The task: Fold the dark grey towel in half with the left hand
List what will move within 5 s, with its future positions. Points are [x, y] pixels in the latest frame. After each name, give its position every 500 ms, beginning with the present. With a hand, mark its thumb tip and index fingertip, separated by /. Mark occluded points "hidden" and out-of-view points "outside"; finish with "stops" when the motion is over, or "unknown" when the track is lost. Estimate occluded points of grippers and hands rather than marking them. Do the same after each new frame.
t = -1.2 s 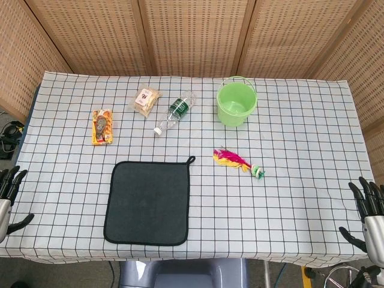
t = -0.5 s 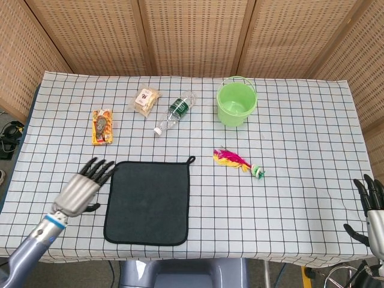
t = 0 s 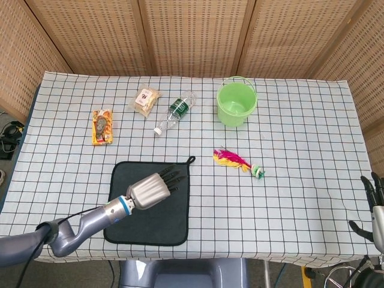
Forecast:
dark grey towel with yellow underside: [149, 203] [149, 203] [149, 203] [149, 203] [148, 203] [146, 203] [137, 203] [131, 202] [129, 202] stops
left robot hand: [178, 189]/[185, 176] [193, 199]/[203, 187] [197, 198]/[206, 187] [198, 198]/[208, 188] [193, 197]/[206, 185] [187, 196]/[202, 182] [160, 192]/[175, 176] [133, 193]/[146, 176] [123, 193]/[136, 176] [119, 192]/[132, 175] [118, 191]/[130, 174]
right robot hand: [350, 222]/[362, 177] [354, 221]/[367, 176] [356, 221]/[370, 176] [357, 221]/[372, 176] [357, 222]/[373, 176] [356, 222]/[371, 176] [355, 223]/[370, 177] [352, 224]/[364, 178] [349, 224]/[362, 178] stops

